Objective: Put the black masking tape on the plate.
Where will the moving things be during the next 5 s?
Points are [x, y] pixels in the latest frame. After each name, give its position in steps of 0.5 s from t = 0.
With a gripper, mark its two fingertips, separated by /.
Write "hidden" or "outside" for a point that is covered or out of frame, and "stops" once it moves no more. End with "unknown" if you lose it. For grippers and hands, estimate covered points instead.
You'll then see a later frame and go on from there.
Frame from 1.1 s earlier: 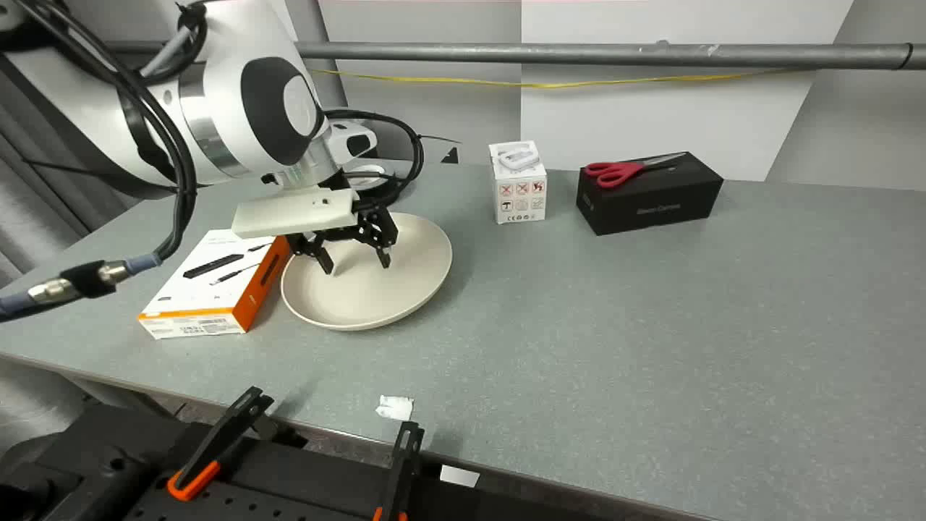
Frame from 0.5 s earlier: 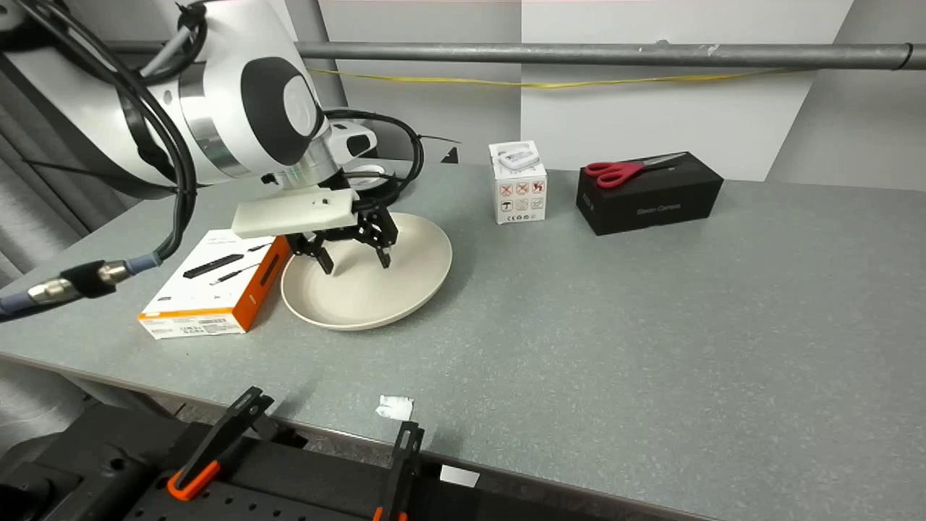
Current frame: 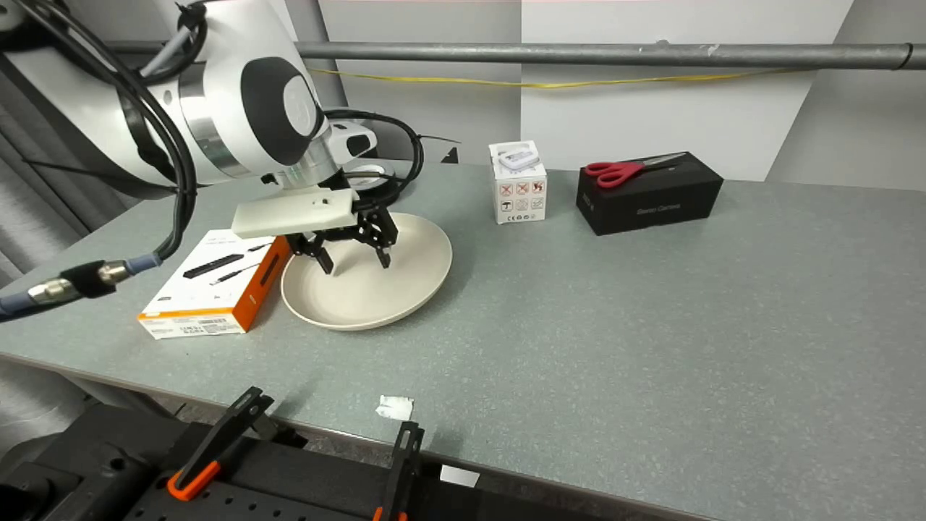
black tape roll: [366, 187] [366, 187] [366, 187] [366, 187] [366, 187] [366, 187] [366, 185] [365, 172] [369, 196] [375, 230] [382, 253]
black two-finger gripper: [328, 272]/[386, 266] [320, 212]/[379, 207] [318, 168]/[375, 164] [329, 163]/[382, 160] [346, 167]/[395, 165] [364, 171]/[408, 171] [376, 176]/[397, 176] [376, 164]/[393, 164] [383, 186]/[400, 186] [391, 217]/[409, 217] [394, 236]/[421, 235]

